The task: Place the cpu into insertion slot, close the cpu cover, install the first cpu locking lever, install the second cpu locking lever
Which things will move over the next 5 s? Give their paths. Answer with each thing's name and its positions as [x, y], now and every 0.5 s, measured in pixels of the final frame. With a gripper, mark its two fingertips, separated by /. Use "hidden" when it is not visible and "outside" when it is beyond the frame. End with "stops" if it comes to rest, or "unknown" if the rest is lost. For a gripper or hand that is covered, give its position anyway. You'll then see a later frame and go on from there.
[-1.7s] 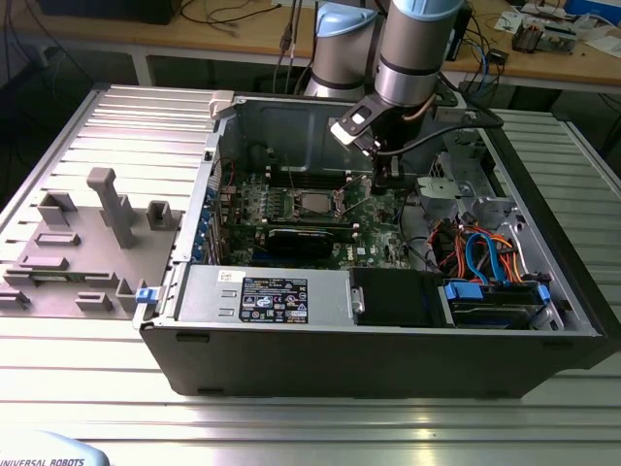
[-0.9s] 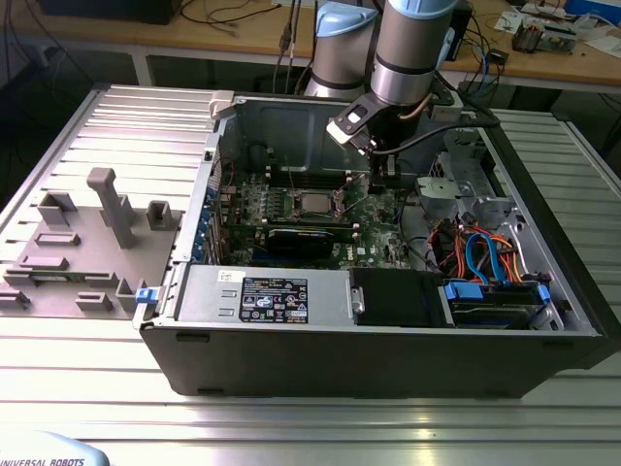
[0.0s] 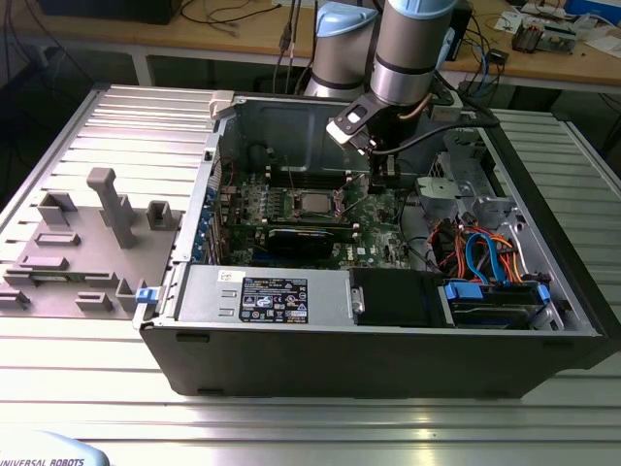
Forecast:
gripper: [374, 192]/[374, 192] [374, 192]/[374, 191] [373, 190]/[373, 189] [370, 188]/[370, 188] [367, 188]/[367, 187] [367, 188]/[367, 187] [367, 188]/[367, 187] [364, 187]/[364, 187] stops

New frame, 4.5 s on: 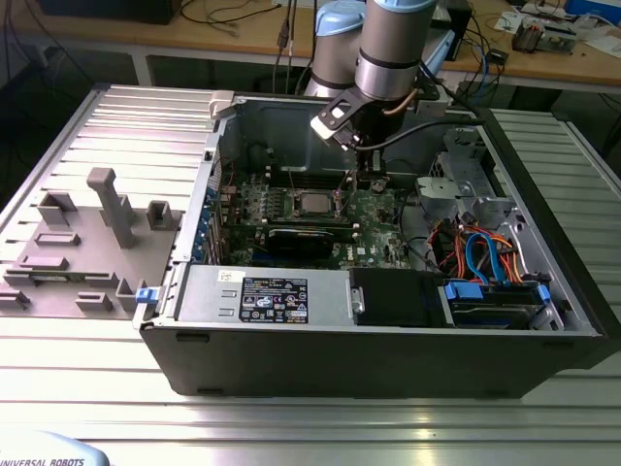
metal cpu cover: [345, 190] [344, 190] [343, 190] [343, 190] [342, 190] [342, 190] [341, 190] [340, 190] [336, 192] [322, 198] [316, 201]
gripper: [362, 187]/[362, 187] [360, 187]/[360, 187] [358, 187]/[358, 187] [356, 187]/[356, 187] [356, 187]/[356, 187] [355, 187]/[355, 186] [352, 187]/[352, 186] stops

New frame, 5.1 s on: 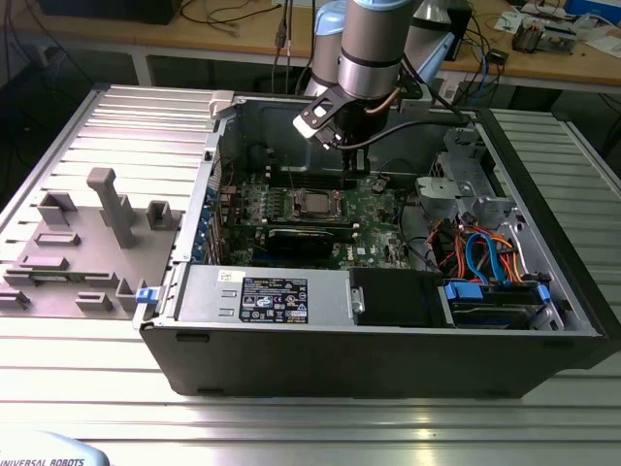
gripper: [348, 186]/[348, 186] [348, 186]/[348, 186] [348, 187]/[348, 186] [338, 189]/[338, 189] [336, 190]/[336, 190] [336, 190]/[336, 190] [333, 191]/[333, 190] [326, 192]/[326, 191] [320, 193]/[320, 193] [317, 194]/[317, 194] [310, 194]/[310, 194]

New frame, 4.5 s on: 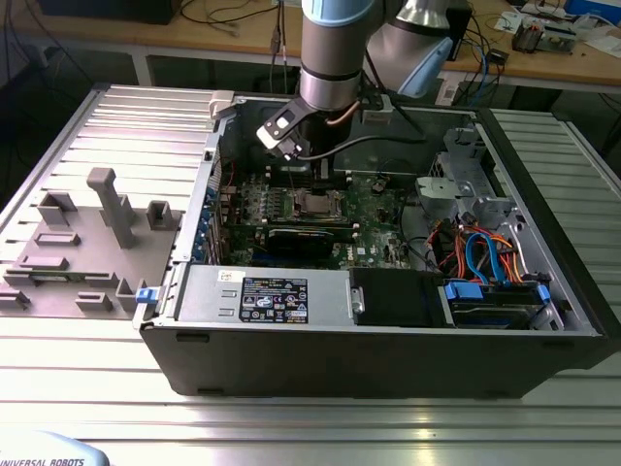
gripper: [317, 194]/[317, 194] [310, 194]/[310, 194] [306, 194]/[306, 194] [304, 197]/[304, 196] [302, 201]/[302, 200] [303, 197]/[303, 197] [313, 198]/[313, 197] [317, 198]/[317, 198] stops

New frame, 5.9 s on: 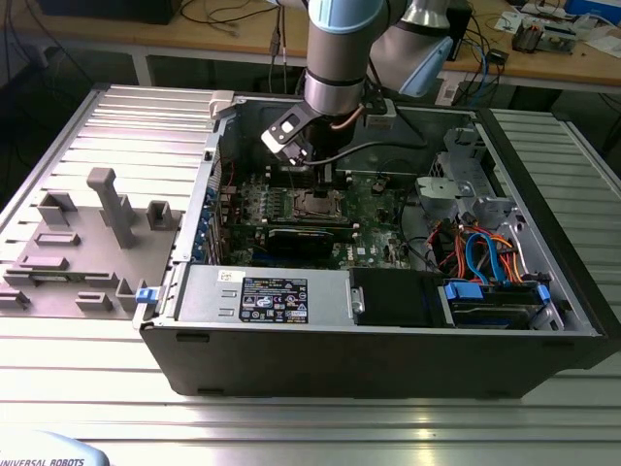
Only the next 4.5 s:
gripper: [319, 195]/[319, 195] [320, 188]/[320, 188] [321, 178]/[321, 178] [322, 170]/[322, 170] stops

